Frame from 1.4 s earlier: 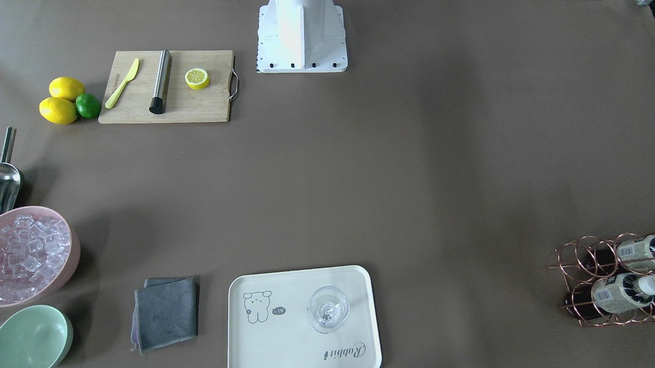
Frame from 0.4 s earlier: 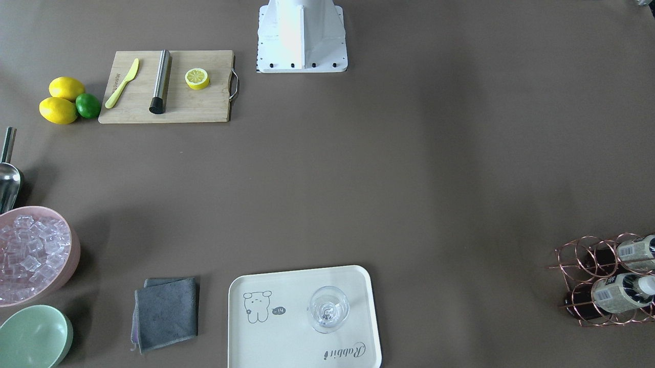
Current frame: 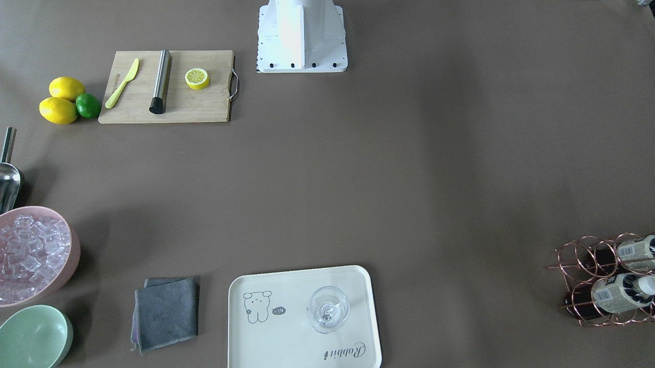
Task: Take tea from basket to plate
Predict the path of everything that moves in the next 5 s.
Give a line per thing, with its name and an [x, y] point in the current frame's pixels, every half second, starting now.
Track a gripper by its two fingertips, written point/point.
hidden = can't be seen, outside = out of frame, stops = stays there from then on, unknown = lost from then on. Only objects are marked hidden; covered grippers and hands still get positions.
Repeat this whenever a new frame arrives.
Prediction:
robot's right gripper: outside outside outside outside outside [45, 119]/[11, 163] [48, 145]/[14, 191] [57, 148]/[28, 192] [106, 134]/[82, 174] [148, 117]/[124, 157] [160, 109]/[139, 149]

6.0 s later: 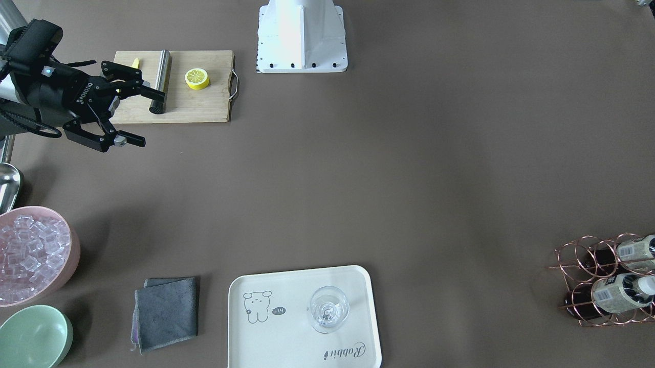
copper wire basket: [624, 278] [618, 257] [605, 233] [531, 192] [457, 151] [400, 136] [345, 123] [338, 137] [331, 146] [324, 146] [317, 146]
tea bottle with white cap: [611, 294] [608, 277] [597, 257] [511, 216] [424, 175] [363, 157] [305, 142] [298, 157] [292, 166] [286, 165] [281, 165]
tea bottle with white cap: [627, 255] [625, 231] [615, 207] [535, 167] [455, 128] [398, 114] [343, 103] [334, 118] [327, 127] [321, 126] [316, 126]
tea bottle with white cap: hidden hidden hidden hidden [505, 164] [448, 152] [388, 139] [380, 153] [373, 161] [366, 161] [359, 161]
robot's left gripper: outside outside outside [583, 106]/[592, 114] [454, 92]/[459, 100] [368, 74]/[370, 82] [339, 79]/[340, 87] [328, 96]/[330, 103] [326, 94]/[328, 101] [322, 98]/[324, 105] [324, 99]/[326, 106]
robot's right gripper: [166, 99]/[147, 139] [168, 97]/[149, 138] [168, 97]/[149, 138] [168, 97]/[149, 138] [169, 97]/[151, 138] [173, 96]/[156, 137] [176, 96]/[160, 137] [180, 95]/[166, 135] [185, 94]/[173, 133] [190, 93]/[179, 132] [219, 85]/[212, 123]

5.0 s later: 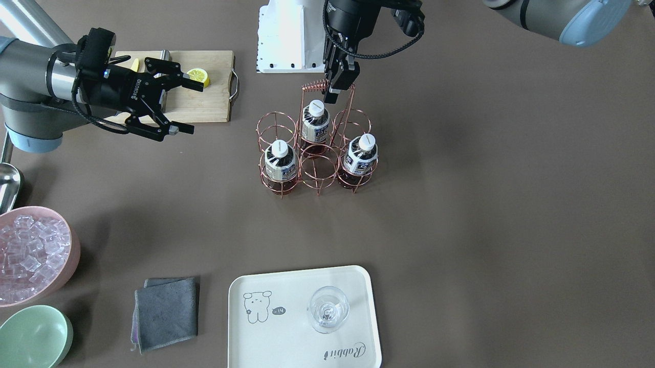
tea bottle with white cap: [280, 165] [280, 164] [280, 163] [282, 163] [283, 162] [283, 160] [279, 158] [272, 155] [249, 158] [226, 200] [208, 268]
robot's left gripper: [324, 99]/[326, 106] [323, 99]/[325, 106] [322, 99]/[325, 106] [322, 98]/[324, 105] [321, 97]/[323, 104] [321, 96]/[323, 103] [321, 97]/[323, 104] [322, 98]/[324, 105] [321, 98]/[324, 105] [322, 96]/[324, 103] [349, 85]/[352, 92]
robot's right gripper: [221, 85]/[213, 123] [245, 93]/[237, 131] [254, 128]/[241, 166] [280, 129]/[269, 167] [288, 127]/[278, 162] [291, 128]/[283, 157] [289, 134]/[286, 148] [279, 126]/[275, 141] [240, 123]/[231, 142] [174, 203]/[156, 224] [190, 277]/[170, 296]

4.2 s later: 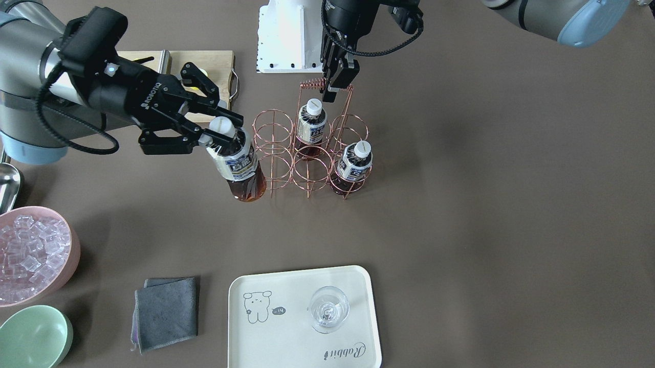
copper wire basket: [310, 148] [318, 144] [336, 143] [452, 171] [536, 219] [619, 267] [624, 277] [615, 280] stops
tea bottle with white cap: [236, 160] [218, 229] [205, 292] [240, 311] [245, 306] [250, 302] stops
tea bottle with white cap: [310, 128] [318, 123] [337, 122] [455, 149] [540, 195] [626, 241] [632, 252] [623, 251] stops
tea bottle with white cap: [352, 168] [361, 164] [381, 164] [500, 199] hidden hidden hidden [652, 296] stops
robot's left gripper: [321, 97]/[324, 104] [328, 91]/[330, 98] [381, 90]/[383, 98] [523, 133]/[528, 143] outside outside outside outside outside outside outside
robot's right gripper: [207, 146]/[194, 166] [168, 246]/[148, 267] [211, 287]/[192, 304] [237, 306]/[219, 320] [246, 301]/[229, 313] [253, 293]/[235, 307] [265, 274]/[222, 308] [239, 259]/[192, 306] [215, 227]/[178, 269] [140, 158]/[102, 187] [16, 151]/outside

